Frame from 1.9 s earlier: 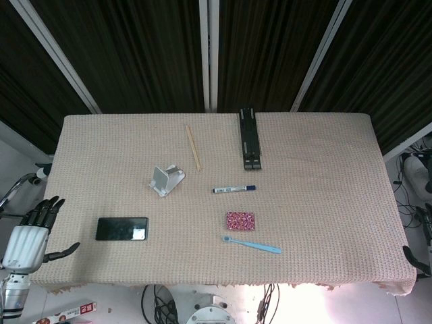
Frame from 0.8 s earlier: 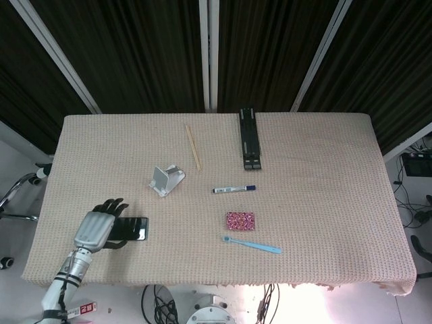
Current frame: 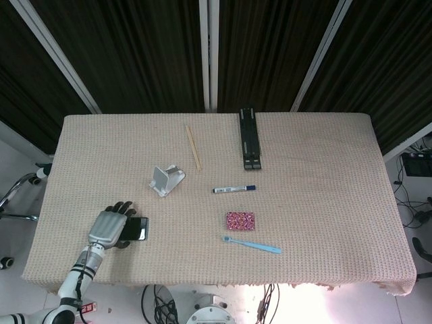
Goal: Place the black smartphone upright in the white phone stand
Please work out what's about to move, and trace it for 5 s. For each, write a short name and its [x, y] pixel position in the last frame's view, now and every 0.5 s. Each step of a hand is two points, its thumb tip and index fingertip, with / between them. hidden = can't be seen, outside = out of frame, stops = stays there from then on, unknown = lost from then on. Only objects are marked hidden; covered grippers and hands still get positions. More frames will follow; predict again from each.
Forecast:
black smartphone: [122, 229] [122, 228] [124, 226] [126, 222] [121, 203] [124, 181] [142, 172] [151, 173] [159, 173] [161, 171] [163, 171]
left robot hand: [130, 242]/[136, 212] [130, 241]/[135, 215] [131, 238]/[137, 213] [136, 234]/[137, 209] [128, 216]/[126, 190] [134, 192]/[122, 167] [153, 181]/[140, 159] [162, 180]/[148, 160] [169, 180]/[155, 163] [172, 178]/[157, 161] [173, 178]/[159, 160]
right robot hand: [414, 238]/[428, 198] [413, 239]/[426, 198] [412, 239]/[425, 198] [410, 239]/[423, 198] [409, 240]/[422, 199] [409, 240]/[422, 200] [418, 241]/[431, 202] [420, 242]/[431, 204] [426, 244]/[431, 206] [430, 247]/[431, 209] [431, 248]/[431, 209]

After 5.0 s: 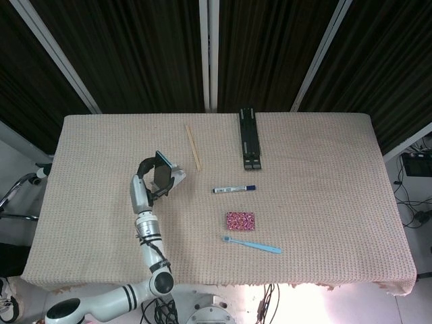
robot's left hand: [162, 175] [160, 174] [159, 173] [159, 173] [160, 173] [159, 172] [159, 172] [162, 174] [162, 173] [162, 173] [163, 167]

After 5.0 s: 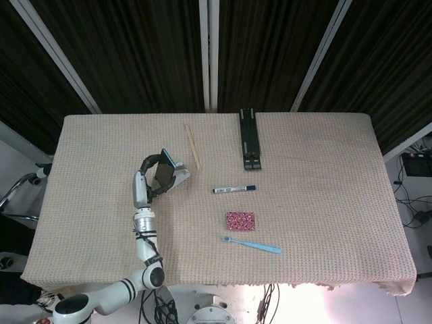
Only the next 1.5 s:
left robot hand: [175, 176]/[162, 157] [175, 176]/[161, 157] [169, 182]/[152, 162] [142, 182]/[120, 163]

